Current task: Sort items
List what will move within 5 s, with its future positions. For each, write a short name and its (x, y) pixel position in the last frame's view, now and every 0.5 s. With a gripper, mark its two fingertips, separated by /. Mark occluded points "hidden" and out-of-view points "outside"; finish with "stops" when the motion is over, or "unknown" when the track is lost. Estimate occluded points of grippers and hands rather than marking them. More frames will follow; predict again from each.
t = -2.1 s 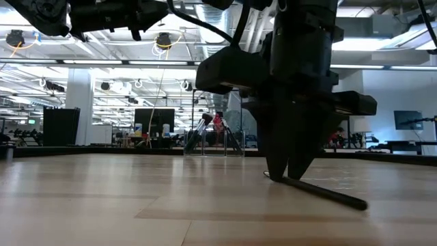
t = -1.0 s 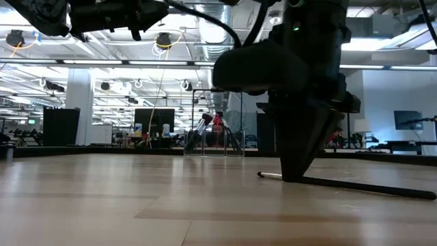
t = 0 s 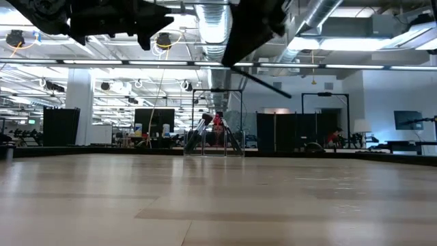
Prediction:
thin black makeup brush: (256, 80) (219, 89) (213, 96) (229, 100) (233, 114) (236, 121) (234, 133) (233, 136) stops
robot's left gripper: (173, 18)/(171, 11) (170, 42)/(167, 34) (148, 53)/(145, 46) (149, 51)/(147, 45) (155, 59)/(154, 53) (155, 59)/(154, 53) (155, 59)/(154, 52) (155, 59)/(154, 53) (156, 59)/(154, 52) (159, 41)/(157, 33) (158, 10)/(154, 0)
robot's right gripper: (228, 63)/(228, 63) (198, 78)/(198, 78) (204, 86)/(204, 86) (226, 90)/(226, 90) (231, 105)/(231, 105) (234, 111)/(234, 111) (227, 114)/(229, 116) (230, 107)/(232, 108) (227, 66)/(227, 69) (233, 39)/(234, 42) (233, 23)/(233, 27)

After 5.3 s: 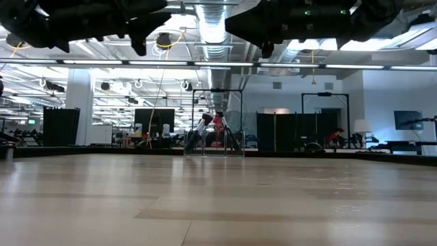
robot's left gripper: (170, 14)/(167, 4) (183, 14)/(180, 5) (153, 18)/(151, 13) (117, 22)/(117, 21) (115, 26)/(114, 26) (116, 32)/(116, 32) (117, 40)/(117, 40) (114, 43)/(114, 43) (110, 37)/(110, 37) (112, 43)/(112, 43) (108, 40)/(108, 40)
robot's right gripper: (225, 24)/(225, 28) (231, 27)/(231, 32) (273, 25)/(272, 29) (321, 35)/(319, 41) (345, 38)/(342, 43) (353, 42)/(351, 43) (349, 54)/(349, 54) (347, 58)/(347, 58) stops

